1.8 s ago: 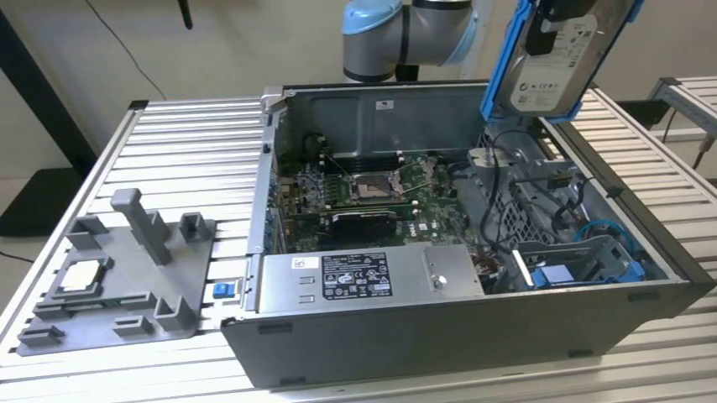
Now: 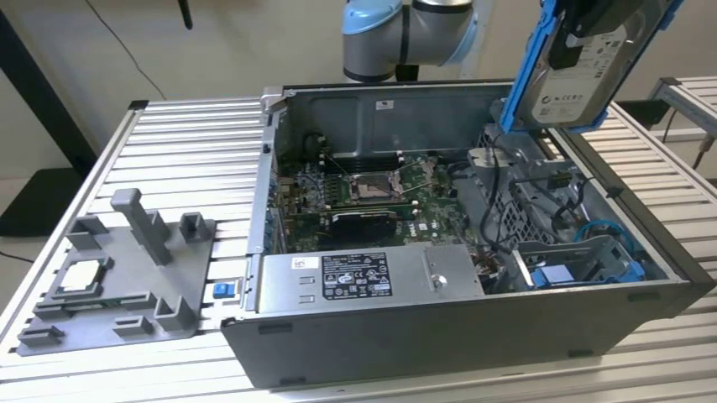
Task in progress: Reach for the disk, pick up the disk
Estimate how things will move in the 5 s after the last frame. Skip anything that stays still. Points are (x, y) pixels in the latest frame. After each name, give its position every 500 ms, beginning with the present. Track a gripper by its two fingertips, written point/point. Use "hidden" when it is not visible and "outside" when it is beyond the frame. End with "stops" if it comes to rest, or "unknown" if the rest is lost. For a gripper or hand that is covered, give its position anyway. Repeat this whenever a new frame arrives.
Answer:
hard disk in blue caddy: (587, 53) (595, 60) (608, 74) (616, 90) (623, 106) (629, 129) (635, 151) (634, 168) (631, 178) (626, 184) (621, 189)
gripper: (552, 65)/(552, 65) (558, 72)/(558, 72) (568, 82)/(568, 82) (575, 90)/(575, 90) (582, 111)/(582, 111) (591, 135)/(591, 135) (599, 158)/(599, 158) (600, 174)/(600, 174) (597, 187)/(597, 187) (591, 194)/(591, 194) (586, 197)/(586, 197)

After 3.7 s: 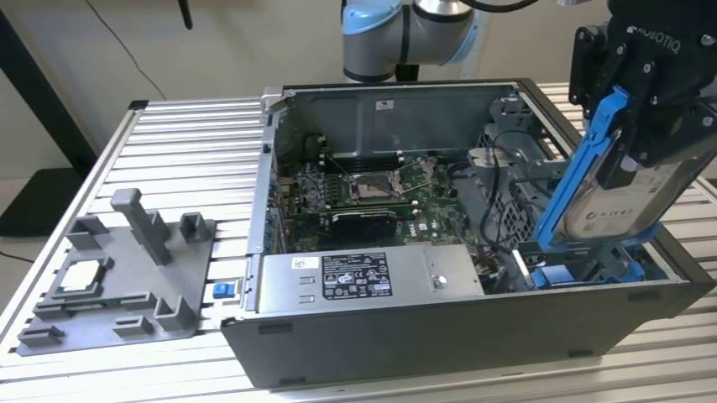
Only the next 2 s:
hard disk in blue caddy: (634, 175) (629, 180) (624, 186) (619, 191) (614, 197)
gripper: (599, 180)/(599, 180) (594, 190)/(594, 190) (588, 195)/(588, 195) (584, 198)/(584, 198) (581, 199)/(582, 199)

